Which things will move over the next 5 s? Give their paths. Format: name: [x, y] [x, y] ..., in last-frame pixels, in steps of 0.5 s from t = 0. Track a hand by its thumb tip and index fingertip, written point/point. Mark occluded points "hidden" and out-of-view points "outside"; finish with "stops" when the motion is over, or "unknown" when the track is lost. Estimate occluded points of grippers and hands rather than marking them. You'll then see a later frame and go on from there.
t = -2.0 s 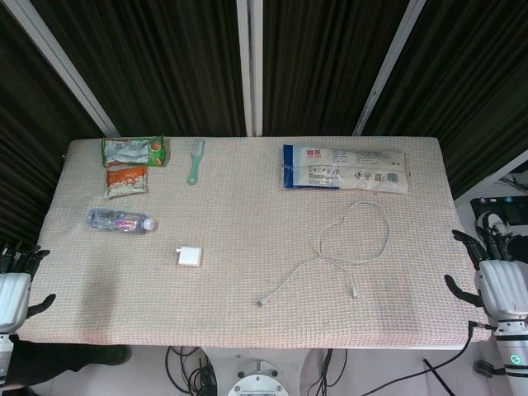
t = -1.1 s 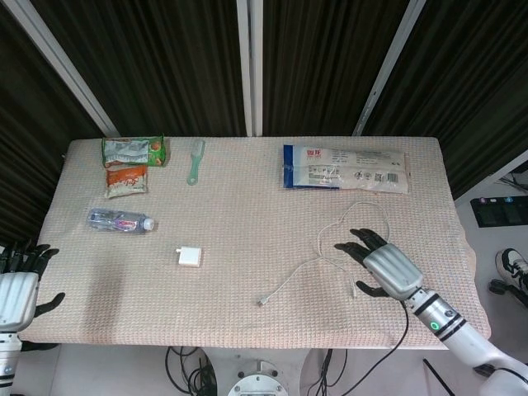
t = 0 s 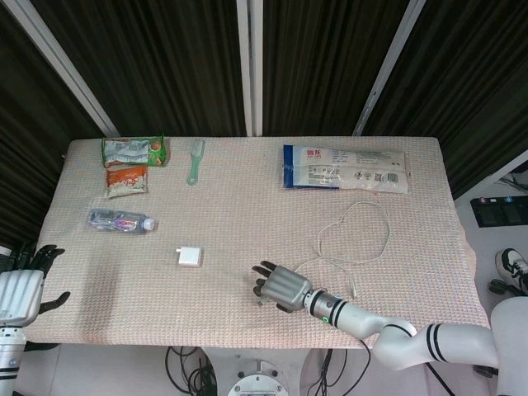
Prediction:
white USB cable: [337, 251] [337, 251] [337, 251] [337, 251] [337, 251] [337, 251] [337, 250] [338, 248] [346, 243] [354, 239] [357, 239]
left robot hand: [69, 293]/[64, 251] [68, 295]/[64, 252] [70, 295]/[65, 252] [70, 295]/[66, 253] [70, 295]/[65, 253] [70, 295]/[65, 253] [71, 295]/[66, 253] [81, 290]/[80, 248] [119, 274]/[127, 233] [169, 263]/[185, 228] [179, 269]/[195, 236]
right robot hand: [276, 305]/[256, 293] [271, 304]/[252, 295] [268, 303]/[253, 295] [266, 302]/[253, 295] [264, 301]/[252, 295] [263, 301]/[253, 295] [263, 300]/[254, 293] [270, 291]/[259, 283] [290, 266]/[282, 257] [318, 243]/[310, 233] [332, 242]/[324, 230]

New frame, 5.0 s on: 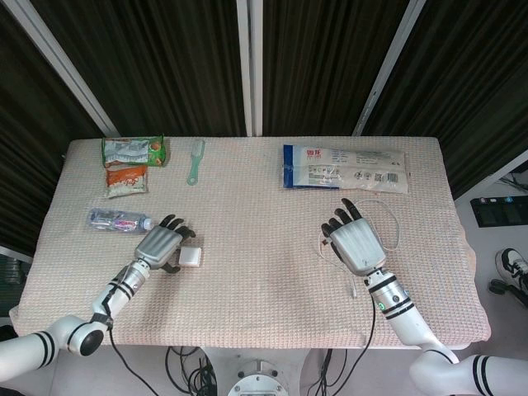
white USB charger block: [189, 257] [189, 257] [189, 257] [192, 242] [193, 227] [197, 218] [209, 217] [213, 217] stops
white USB cable: [357, 239] [358, 239] [359, 239] [353, 238] [341, 236] [330, 233] [324, 231] [321, 231] stops
left robot hand: [179, 269]/[195, 236] [183, 268]/[195, 243] [187, 266]/[196, 246] [191, 254]/[198, 231] [194, 238]/[198, 215] [200, 229]/[199, 206] [212, 229]/[210, 205] [217, 229]/[215, 205] stops
right robot hand: [332, 242]/[324, 230] [334, 243]/[328, 231] [337, 243]/[332, 232] [317, 241]/[310, 231] [282, 231]/[274, 221] [252, 217]/[244, 205] [239, 210]/[232, 198] [235, 210]/[227, 198] [232, 211]/[225, 198] stops

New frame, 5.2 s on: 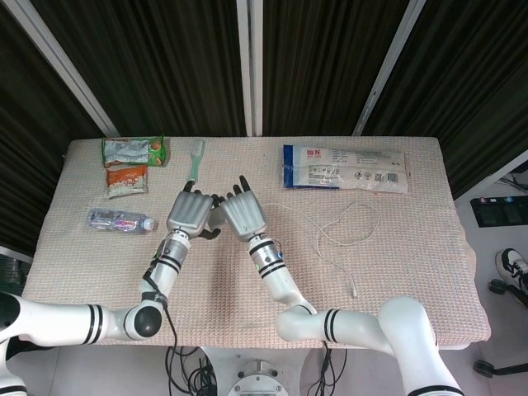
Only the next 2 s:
white USB charger block: [214, 217] [214, 218] [212, 220] [203, 228] [197, 233]
left robot hand: [219, 230]/[217, 206] [218, 230]/[216, 206] [215, 232]/[212, 209] [196, 238]/[197, 209] [175, 239]/[180, 203]
right robot hand: [228, 213]/[220, 201] [228, 214]/[220, 202] [240, 218]/[227, 189] [278, 227]/[261, 176] [312, 227]/[298, 174]

